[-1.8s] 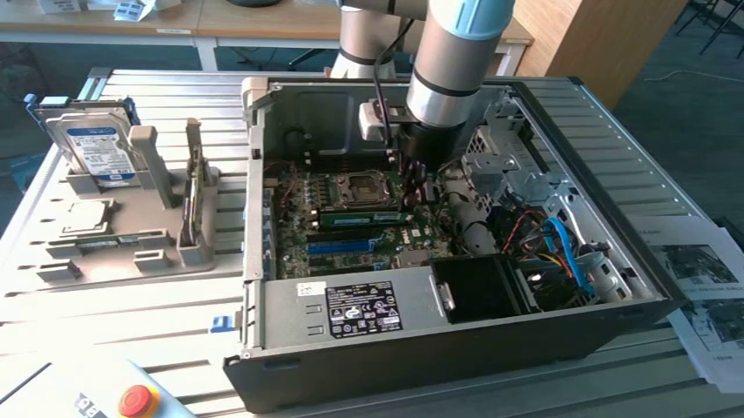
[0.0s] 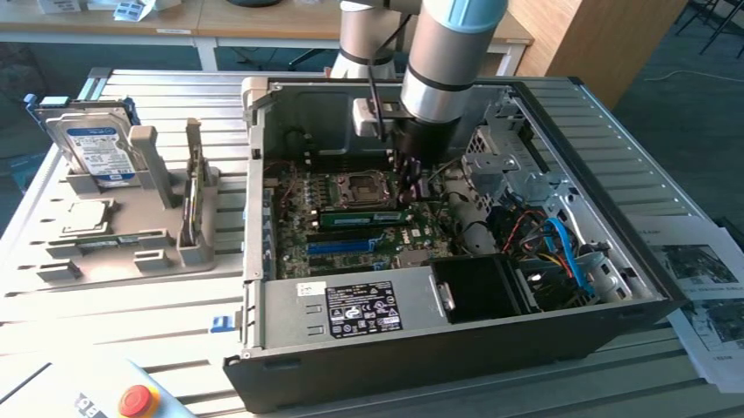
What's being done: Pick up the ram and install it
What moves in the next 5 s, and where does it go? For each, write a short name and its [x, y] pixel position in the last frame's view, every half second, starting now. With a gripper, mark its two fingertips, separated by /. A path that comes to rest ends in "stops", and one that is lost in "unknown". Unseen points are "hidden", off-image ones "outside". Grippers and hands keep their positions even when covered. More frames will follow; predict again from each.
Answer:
gripper: [402, 205]/[402, 205] [393, 206]/[393, 206] [384, 206]/[384, 206] [376, 207]/[376, 207] [368, 207]/[368, 207] [361, 207]/[361, 208] stops

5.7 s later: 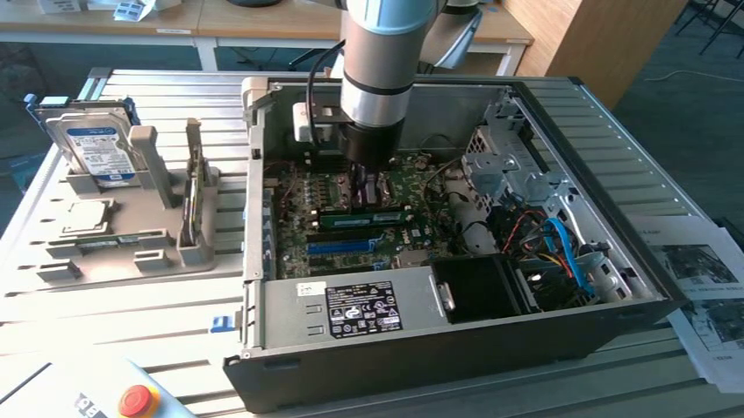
gripper: [357, 210]/[357, 210] [357, 211]/[357, 211] [357, 211]/[357, 211] [357, 211]/[357, 211] [357, 210]/[357, 210] [358, 206]/[358, 206] [358, 199]/[358, 199] [359, 191]/[359, 191] [360, 184]/[360, 184] [361, 177]/[361, 177] [362, 170]/[362, 170]

